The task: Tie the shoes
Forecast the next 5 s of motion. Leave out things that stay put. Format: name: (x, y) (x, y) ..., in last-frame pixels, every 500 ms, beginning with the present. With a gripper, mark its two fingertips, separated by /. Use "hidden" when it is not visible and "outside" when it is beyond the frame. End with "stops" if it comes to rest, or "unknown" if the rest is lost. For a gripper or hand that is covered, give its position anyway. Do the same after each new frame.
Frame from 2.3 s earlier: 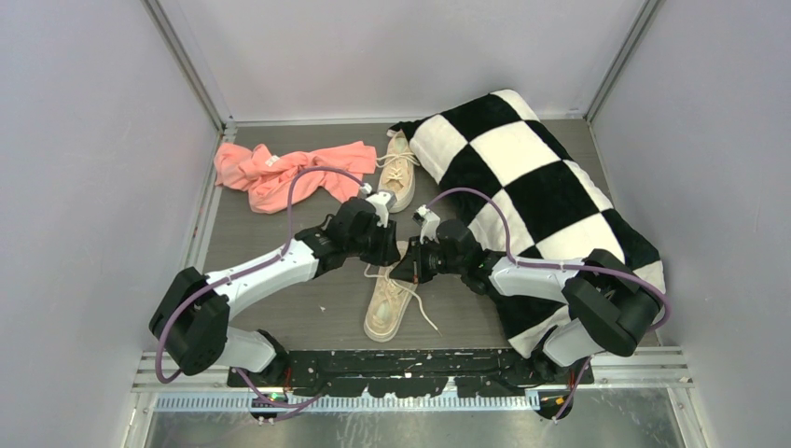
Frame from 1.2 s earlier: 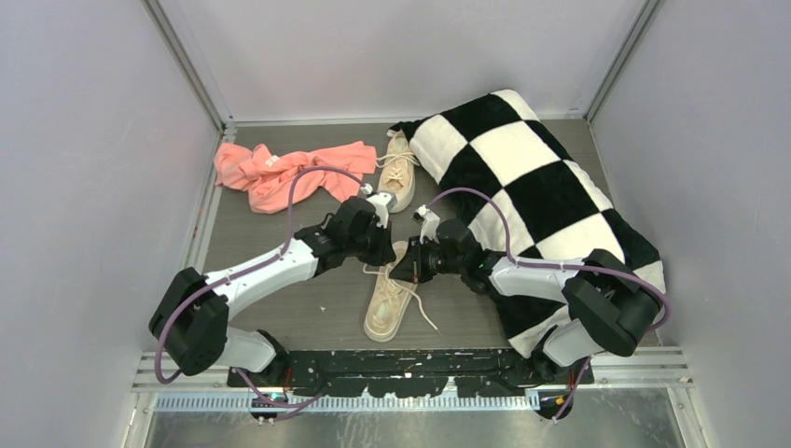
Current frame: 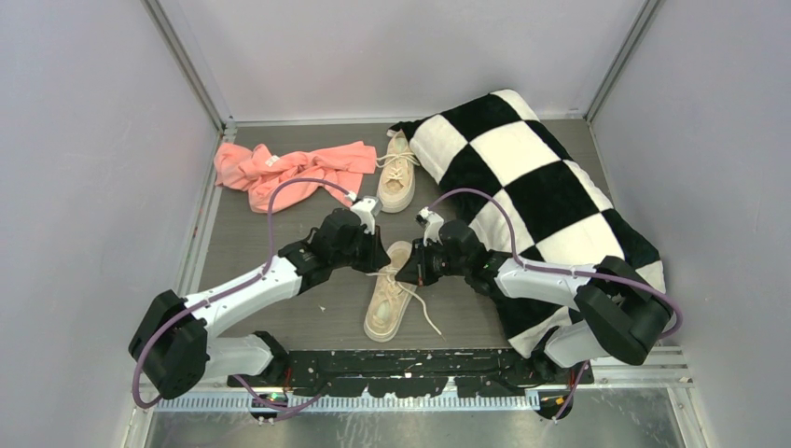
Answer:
robot's right gripper: (397, 276)/(398, 276) (398, 277)/(398, 277) (398, 277)/(398, 277) (398, 277)/(398, 277) (398, 278)/(398, 278) (396, 278)/(402, 276) (398, 271)/(411, 267) (392, 276)/(402, 271) stops

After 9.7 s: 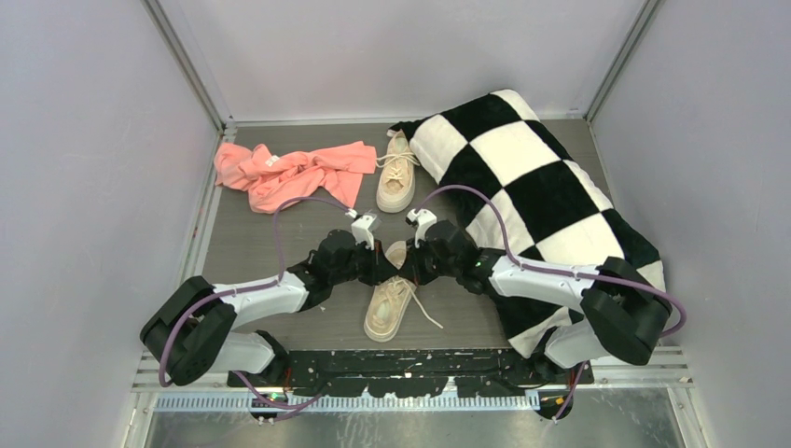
robot's left gripper: (397, 269)/(397, 269) (394, 269)/(398, 271) (388, 264)/(399, 267) (394, 247)/(404, 247) (401, 259)/(409, 259) (400, 262)/(406, 262) (401, 263)/(405, 264) (403, 265)/(406, 265) (398, 270)/(404, 271) (400, 269)/(401, 269) (398, 263)/(399, 263)

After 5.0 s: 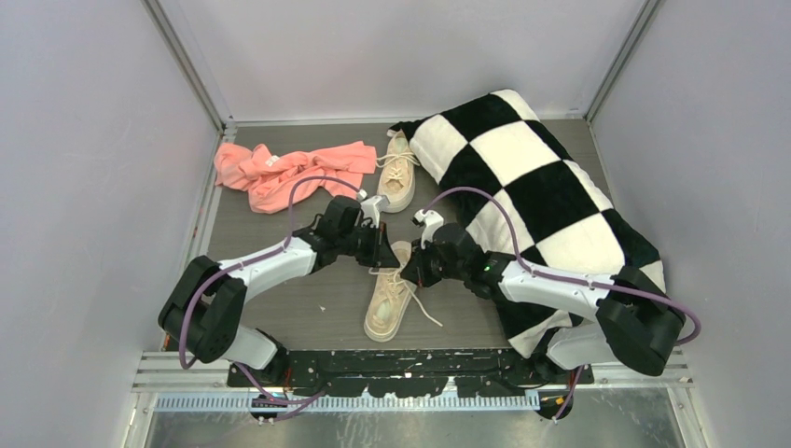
robot's left gripper: (398, 263)/(399, 263) (395, 265)/(396, 265) (392, 264)/(393, 264) (388, 261)/(388, 261) (375, 250)/(376, 250) (377, 253)/(377, 253) (379, 254)/(380, 254) (381, 255)/(381, 255) stops
robot's right gripper: (402, 275)/(402, 275) (408, 277)/(408, 276) (408, 276)/(408, 276) (406, 275)/(406, 275) (419, 292)/(419, 292) (405, 280)/(409, 278) (388, 279)/(395, 275) (383, 277)/(392, 273) (389, 273)/(399, 269) (390, 265)/(399, 262) (391, 266)/(398, 263)

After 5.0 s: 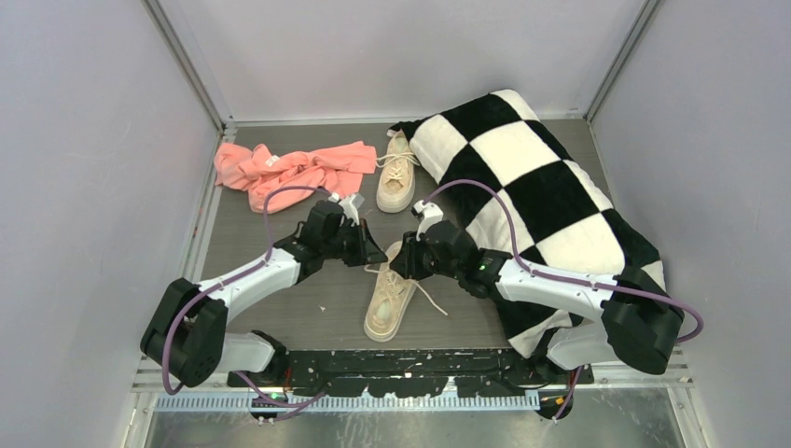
robot's left gripper: (386, 258)/(387, 258) (387, 264)/(388, 263) (390, 264)/(390, 264) (390, 265)/(391, 265) (390, 266)/(391, 266) (390, 269)/(390, 269) (389, 270)/(390, 270) (389, 272)/(390, 272) (380, 276)/(387, 277) (381, 262)/(389, 262) (387, 266)/(393, 265)

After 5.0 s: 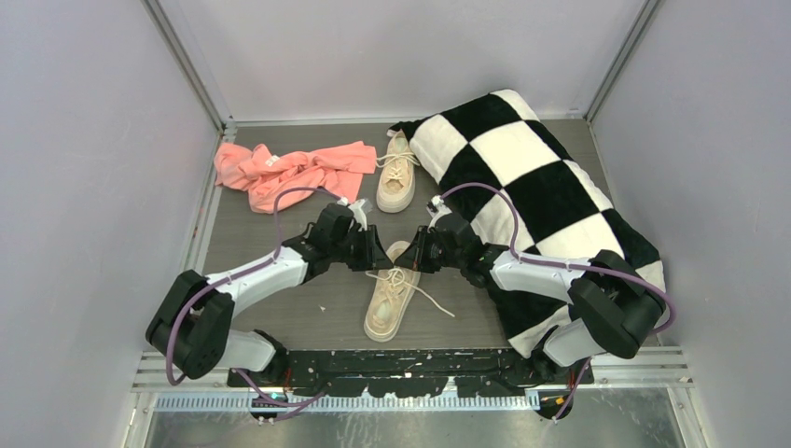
robot's right gripper: (397, 262)/(397, 262) (395, 260)/(396, 260) (395, 259)/(395, 259) (396, 258)/(396, 258) (396, 258)/(396, 258) (399, 252)/(402, 252) (396, 271)/(398, 271) (398, 273)/(400, 273) (398, 276)/(401, 275) stops

